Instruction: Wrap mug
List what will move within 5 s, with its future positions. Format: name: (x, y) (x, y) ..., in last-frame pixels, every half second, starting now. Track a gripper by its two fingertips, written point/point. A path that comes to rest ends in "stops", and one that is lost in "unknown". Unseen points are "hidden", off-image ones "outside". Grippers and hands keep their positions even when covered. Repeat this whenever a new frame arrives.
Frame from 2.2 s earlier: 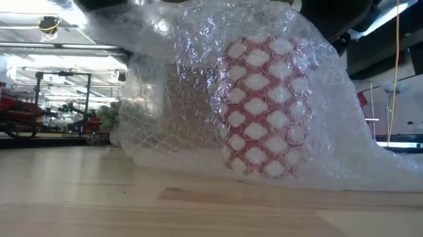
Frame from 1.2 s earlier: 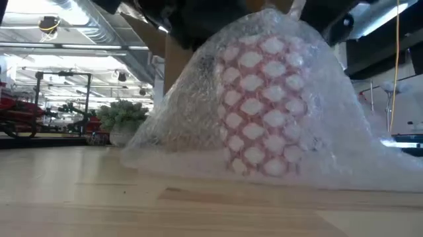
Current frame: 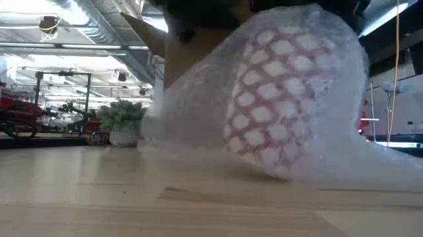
red and white patterned mug: (281, 99) (264, 95) (247, 95) (238, 103) (237, 105) (242, 102) (240, 101) (244, 101) (249, 99) (224, 102) (245, 101)
clear bubble wrap sheet: (281, 109) (264, 111) (252, 114) (254, 115) (255, 115) (262, 113) (266, 111) (268, 110) (268, 109) (252, 109) (261, 110)
left gripper: (192, 43)/(218, 32) (175, 72)/(193, 62) (165, 98)/(175, 89) (174, 107)/(182, 100) (175, 110)/(183, 103) (170, 120)/(178, 113) (161, 130)/(169, 122) (157, 130)/(164, 122) (155, 126)/(163, 118) (156, 109)/(164, 102) (174, 109)/(182, 99)
right gripper: (291, 56)/(305, 59) (271, 56)/(286, 59) (252, 51)/(268, 54) (246, 35)/(262, 37) (248, 37)/(264, 38) (243, 49)/(259, 51) (241, 44)/(257, 46) (240, 43)/(256, 45) (241, 44)/(258, 46) (279, 36)/(297, 38) (323, 112)/(337, 113)

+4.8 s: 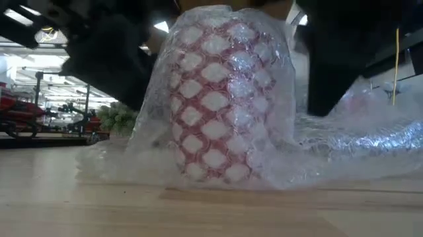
red and white patterned mug: (224, 102) (276, 100) (274, 103) (269, 104) (263, 105) (262, 105) (229, 105) (211, 107) (211, 107) (213, 106) (217, 105)
clear bubble wrap sheet: (252, 110) (274, 111) (274, 111) (272, 111) (270, 111) (266, 111) (239, 109) (202, 109) (203, 108) (203, 106) (200, 104)
left gripper: (147, 115)/(157, 108) (213, 99)/(221, 86) (159, 72)/(164, 66) (155, 99)/(165, 91) (151, 125)/(166, 117) (157, 117)/(175, 111) (195, 63)/(208, 56) (182, 76)/(196, 66) (182, 76)/(196, 66) (183, 74)/(198, 65) (188, 69)/(202, 59)
right gripper: (312, 115)/(325, 116) (340, 109)/(356, 109) (347, 95)/(365, 102) (346, 102)/(359, 110) (345, 109)/(353, 118) (331, 98)/(339, 108) (286, 92)/(293, 107) (272, 95)/(280, 109) (241, 26)/(254, 28) (238, 63)/(252, 66) (238, 63)/(252, 66)

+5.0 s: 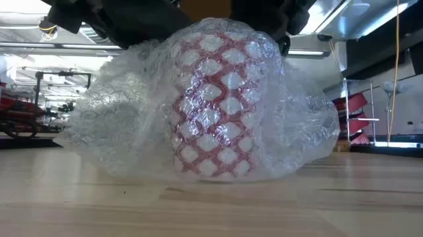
red and white patterned mug: (217, 105) (223, 103) (224, 103) (225, 103) (225, 103) (225, 103) (226, 105) stops
clear bubble wrap sheet: (200, 104) (197, 97) (197, 96) (199, 96) (199, 101) (196, 96) (199, 100) (201, 103) stops
left gripper: (188, 69)/(202, 59) (94, 70)/(116, 46) (72, 103)/(98, 63) (129, 67)/(147, 51) (195, 56)/(208, 43) (91, 64)/(111, 25) (142, 63)/(160, 37) (182, 62)/(200, 47) (185, 60)/(202, 45) (188, 58)/(205, 43) (188, 58)/(205, 43)
right gripper: (238, 63)/(252, 66) (239, 59)/(254, 63) (239, 59)/(254, 63) (239, 59)/(254, 63) (239, 59)/(254, 63) (239, 59)/(254, 63) (239, 59)/(254, 63) (243, 60)/(259, 63) (293, 79)/(305, 84) (342, 97)/(350, 104) (344, 113)/(349, 120)

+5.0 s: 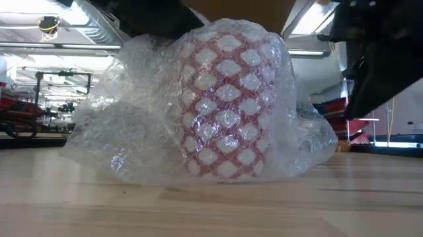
red and white patterned mug: (227, 106) (227, 106) (227, 106) (225, 106) (223, 106) (223, 105) (223, 105) (229, 106) (239, 99) (242, 102) (238, 105)
clear bubble wrap sheet: (200, 104) (200, 104) (202, 103) (195, 104) (189, 104) (187, 100) (186, 98) (194, 103) (215, 104) (213, 104) (208, 104)
left gripper: (188, 58)/(205, 43) (188, 58)/(205, 43) (188, 58)/(205, 43) (188, 60)/(204, 46) (180, 63)/(195, 49) (140, 63)/(153, 48) (157, 49)/(178, 38) (169, 66)/(184, 56) (159, 80)/(173, 72) (166, 75)/(180, 67) (173, 73)/(186, 65)
right gripper: (344, 113)/(349, 120) (313, 105)/(321, 113) (288, 84)/(297, 92) (262, 67)/(272, 75) (241, 53)/(252, 61) (241, 53)/(252, 61) (241, 53)/(252, 61) (251, 49)/(264, 56) (258, 5)/(284, 10) (285, 65)/(299, 74) (296, 97)/(303, 108)

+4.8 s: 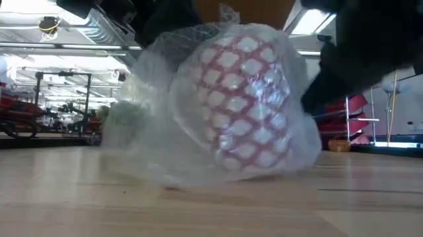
red and white patterned mug: (244, 104) (229, 106) (220, 109) (222, 111) (222, 111) (219, 109) (218, 107) (219, 105) (217, 104) (205, 107) (196, 113)
clear bubble wrap sheet: (211, 103) (202, 105) (195, 107) (197, 108) (200, 103) (195, 102) (193, 103) (193, 104) (192, 105) (186, 105) (182, 105)
left gripper: (171, 72)/(184, 65) (177, 73)/(190, 66) (185, 74)/(198, 67) (190, 74)/(203, 68) (190, 74)/(203, 68) (181, 52)/(204, 41) (177, 50)/(201, 38) (176, 62)/(194, 53) (174, 71)/(187, 65) (168, 62)/(184, 56) (166, 49)/(185, 44)
right gripper: (301, 101)/(308, 113) (288, 91)/(297, 101) (312, 67)/(344, 77) (296, 69)/(301, 76) (246, 20)/(261, 33) (245, 46)/(260, 53) (239, 53)/(253, 57) (229, 47)/(243, 51) (221, 46)/(235, 49) (207, 42)/(220, 46) (188, 30)/(202, 32)

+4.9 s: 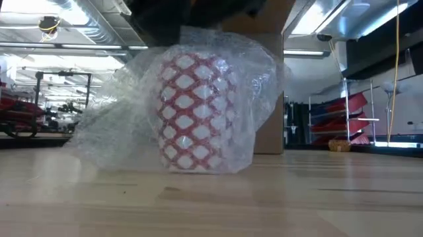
left gripper: (165, 49)/(185, 45) (168, 47)/(185, 40) (163, 58)/(185, 54) (165, 66)/(185, 62) (167, 67)/(187, 63) (168, 68)/(188, 64) (173, 54)/(192, 42) (173, 45)/(207, 39) (172, 54)/(202, 49) (170, 66)/(191, 61) (171, 61)/(188, 54)
right gripper: (188, 30)/(202, 32) outside (262, 10)/(269, 16) (263, 48)/(270, 54) (239, 41)/(249, 49) (218, 51)/(228, 60) (212, 56)/(220, 65) (211, 57)/(219, 66) (208, 56)/(219, 64) (204, 55)/(217, 62) (200, 54)/(216, 61)

